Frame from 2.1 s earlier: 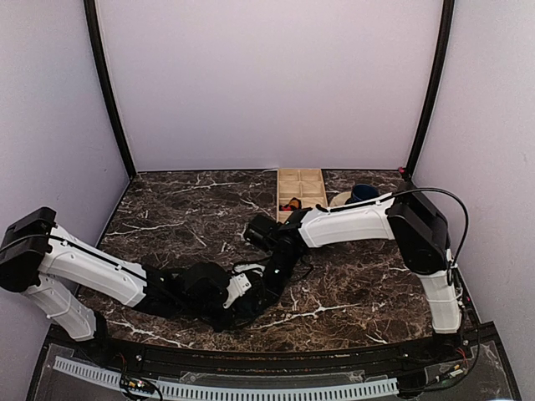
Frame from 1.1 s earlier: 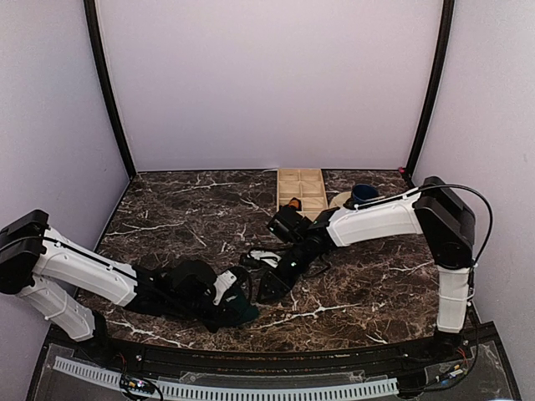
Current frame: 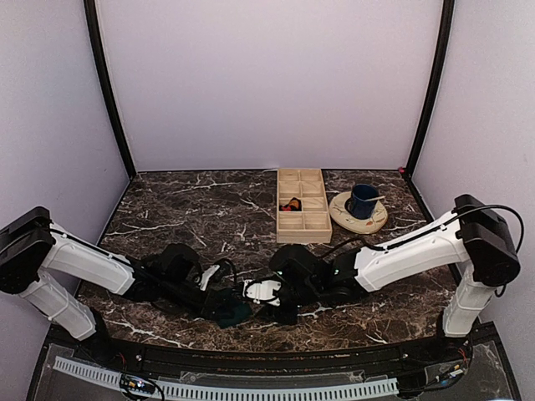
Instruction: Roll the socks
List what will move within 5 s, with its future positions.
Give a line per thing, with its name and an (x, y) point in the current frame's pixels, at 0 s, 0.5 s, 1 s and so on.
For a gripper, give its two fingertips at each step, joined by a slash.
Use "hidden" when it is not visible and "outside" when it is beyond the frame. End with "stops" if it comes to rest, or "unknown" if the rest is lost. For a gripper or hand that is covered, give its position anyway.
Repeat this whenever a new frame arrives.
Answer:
dark teal socks: (232, 312) (229, 311) (227, 311) (226, 311) (225, 311) (222, 309) (218, 307) (229, 307) (236, 306) (240, 303) (240, 303)
robot's left gripper: (231, 316)/(232, 316) (229, 318)/(230, 318) (228, 321)/(229, 321) (228, 324)/(229, 324) (227, 325)/(227, 325) (215, 306)/(224, 305) (197, 288)/(208, 287) (193, 296)/(204, 296) (200, 293)/(211, 296) (199, 294)/(209, 298) (213, 302)/(221, 311)
robot's right gripper: (255, 318)/(257, 303) (247, 328)/(246, 311) (243, 326)/(241, 310) (241, 327)/(239, 315) (238, 327)/(237, 322) (232, 324)/(231, 320) (232, 320)/(232, 316) (243, 314)/(243, 310) (247, 316)/(249, 313) (249, 313)/(250, 310) (249, 312)/(250, 309)

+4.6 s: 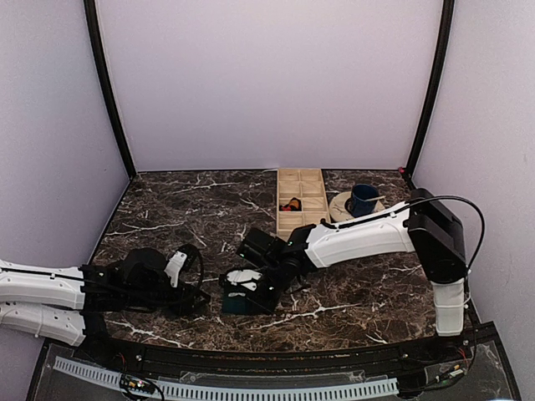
robot's left gripper: (200, 293)/(209, 298) (214, 304)/(222, 313) (224, 305)/(232, 318) (229, 305)/(236, 320) (237, 304)/(243, 320) (242, 307)/(247, 321) (243, 308)/(249, 320) (245, 311)/(249, 318) stops
robot's right gripper: (249, 312)/(250, 309) (249, 312)/(250, 309) (249, 315)/(250, 312) (249, 316)/(250, 314) (250, 317)/(251, 315) (252, 316)/(252, 314) (253, 314)/(254, 312) (255, 313)/(255, 311) (255, 313)/(257, 308) (257, 312)/(261, 305) (259, 308)/(263, 300)

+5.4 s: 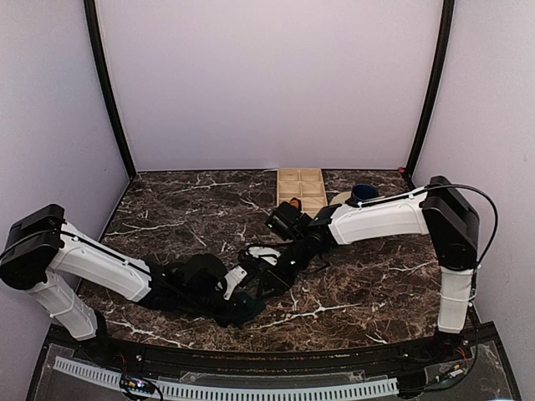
dark teal socks: (246, 309) (244, 310) (244, 317) (242, 323) (240, 325) (241, 326) (240, 326) (238, 322) (235, 313) (238, 309) (240, 307)
robot's left gripper: (247, 312)/(248, 314) (246, 315)/(247, 316) (247, 322)/(248, 322) (243, 327)/(244, 328) (242, 331)/(242, 331) (241, 333)/(242, 332) (241, 333)/(241, 333) (237, 327)/(240, 327) (227, 304)/(233, 305) (218, 294)/(224, 295) (219, 308)/(219, 308)
robot's right gripper: (259, 297)/(264, 289) (266, 287)/(272, 278) (269, 311)/(273, 297) (263, 333)/(262, 317) (258, 335)/(256, 318) (256, 334)/(253, 323) (252, 333)/(250, 327) (250, 328)/(250, 325) (250, 320)/(250, 317) (257, 313)/(257, 311) (259, 312)/(260, 310)

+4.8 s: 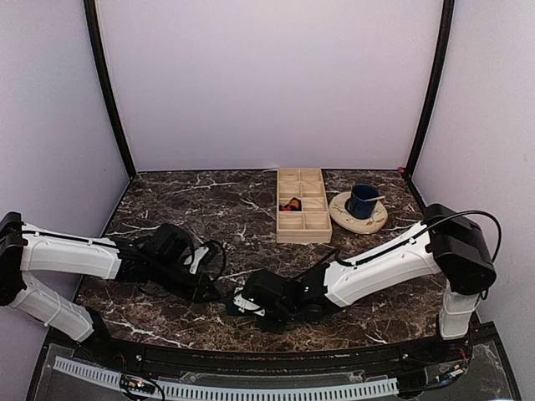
robot's left gripper: (216, 297)/(219, 298) (224, 308)/(225, 308) (232, 303)/(233, 303) (232, 299)/(234, 299) (217, 286)/(224, 288) (207, 285)/(213, 287) (204, 292)/(211, 296) (214, 302)/(222, 310) (232, 303)/(240, 314) (233, 297)/(240, 311) (238, 301)/(245, 317)

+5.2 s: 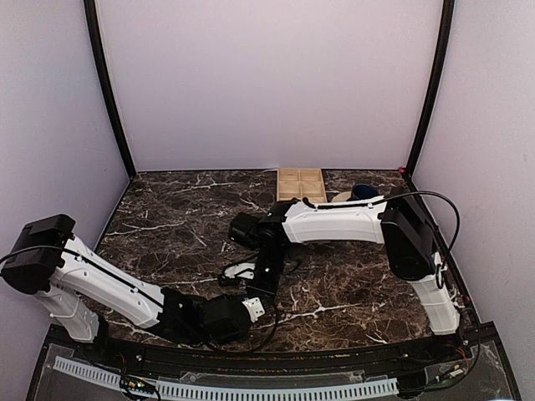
dark teal socks: (245, 299) hidden hidden hidden (253, 308) (251, 311) (240, 306) (236, 313) (237, 320) stops
robot's left gripper: (239, 302)/(246, 318) (239, 300)/(246, 315) (246, 307)/(248, 312) (251, 312)/(252, 315) (255, 314)/(256, 316) (249, 316)/(251, 318) (240, 306)/(241, 307) (238, 314)/(239, 314) (239, 320)/(239, 320) (236, 323)/(237, 323) (236, 324)/(237, 324)
robot's right gripper: (255, 308)/(255, 307) (255, 306)/(256, 305) (259, 305)/(259, 304) (261, 307)/(262, 303) (261, 305)/(265, 298) (266, 294)/(271, 286) (272, 297)/(276, 287) (267, 308)/(270, 293) (256, 325)/(255, 307) (249, 335)/(246, 315) (245, 335)/(241, 317)

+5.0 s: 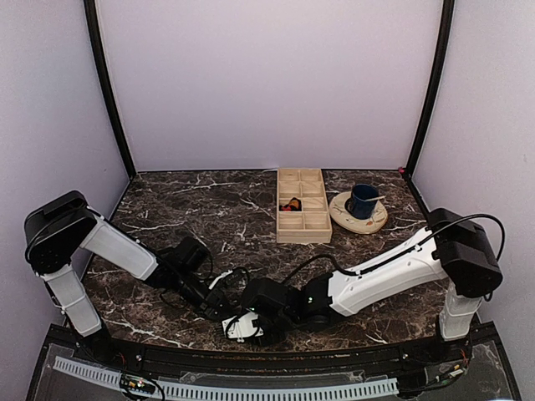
dark teal socks: (235, 323) hidden hidden hidden hidden hidden (230, 303) (244, 283) (266, 215) (286, 193) (305, 190)
robot's left gripper: (236, 324)/(237, 324) (235, 324)/(236, 324) (231, 324)/(232, 324) (220, 318)/(225, 318) (209, 310)/(220, 311) (201, 286)/(206, 286) (189, 265)/(194, 266) (191, 260)/(196, 260) (193, 258)/(197, 258) (194, 257)/(198, 257) (197, 255)/(200, 256)
robot's right gripper: (245, 336)/(241, 317) (243, 332)/(240, 320) (238, 329)/(235, 319) (230, 322)/(229, 315) (226, 317)/(225, 311) (228, 315)/(228, 311) (239, 313)/(239, 309) (251, 289)/(252, 286) (269, 208)/(271, 206) (305, 170)/(307, 168) (314, 183)/(316, 181)

